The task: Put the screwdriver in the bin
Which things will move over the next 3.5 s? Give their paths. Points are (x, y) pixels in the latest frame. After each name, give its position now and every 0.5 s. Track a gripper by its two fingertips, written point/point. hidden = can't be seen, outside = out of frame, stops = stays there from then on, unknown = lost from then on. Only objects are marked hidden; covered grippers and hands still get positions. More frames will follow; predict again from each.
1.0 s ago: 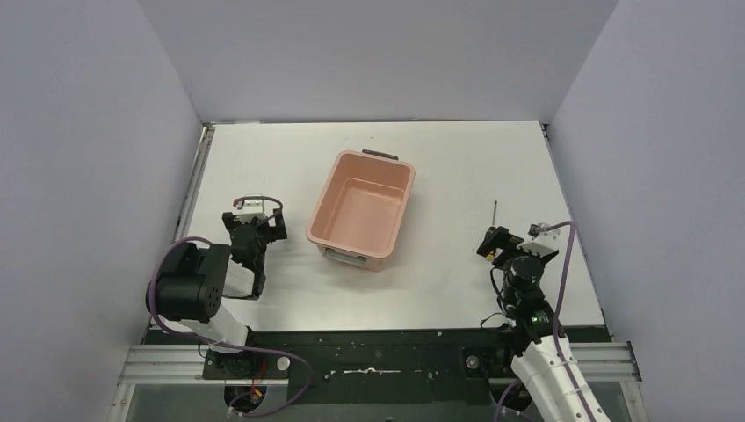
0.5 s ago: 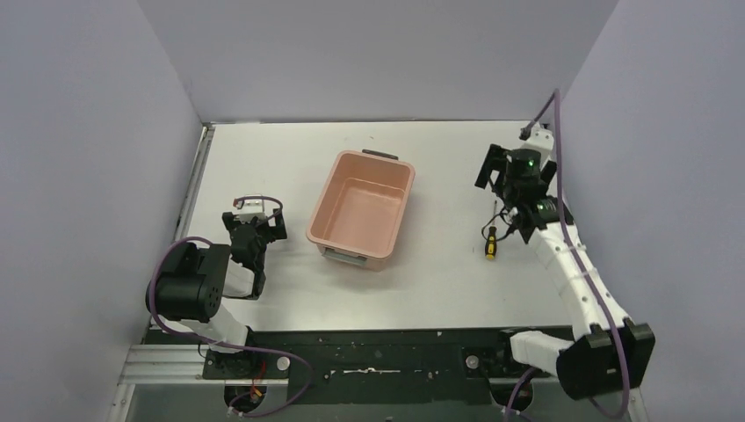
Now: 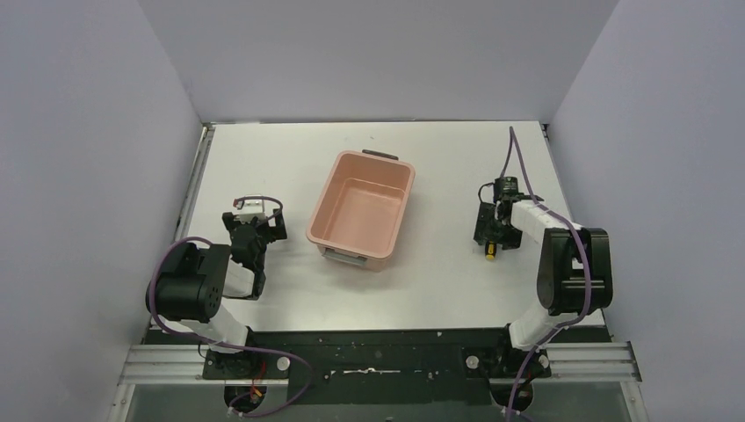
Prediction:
black and yellow screwdriver: (492, 231) (497, 198) (371, 181) (366, 225) (371, 226) stops
right gripper: (480, 242)/(508, 247) (490, 209)/(503, 210) (366, 195)/(379, 195) (362, 242)/(376, 239) (347, 223)/(385, 220) (402, 194)/(459, 191) (460, 237)/(519, 242) (462, 242)/(520, 247)

